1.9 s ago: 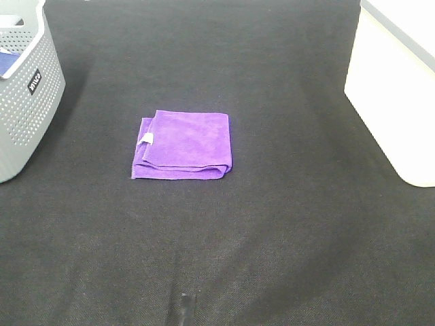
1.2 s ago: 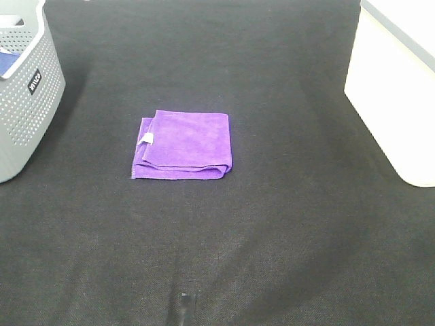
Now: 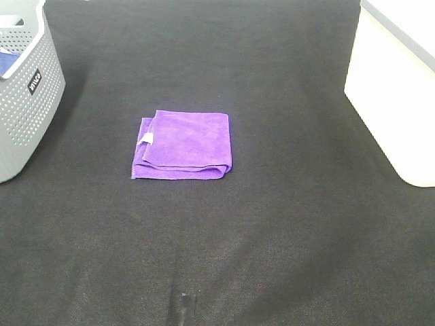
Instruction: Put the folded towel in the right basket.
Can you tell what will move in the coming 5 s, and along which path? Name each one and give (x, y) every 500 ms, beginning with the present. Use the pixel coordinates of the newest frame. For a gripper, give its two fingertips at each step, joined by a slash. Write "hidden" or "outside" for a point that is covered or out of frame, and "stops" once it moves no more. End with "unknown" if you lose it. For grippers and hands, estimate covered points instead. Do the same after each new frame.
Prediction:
black robot gripper: outside outside outside outside outside (373, 47)/(417, 62) (286, 86)/(330, 105) (215, 118)/(258, 140) (208, 120)/(247, 143) (189, 136)/(215, 145) (188, 129)/(205, 127)

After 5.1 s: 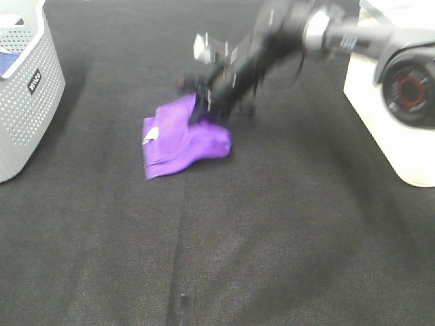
folded purple towel: (184, 138) (238, 34) hidden (430, 37) hidden hidden hidden hidden hidden hidden hidden

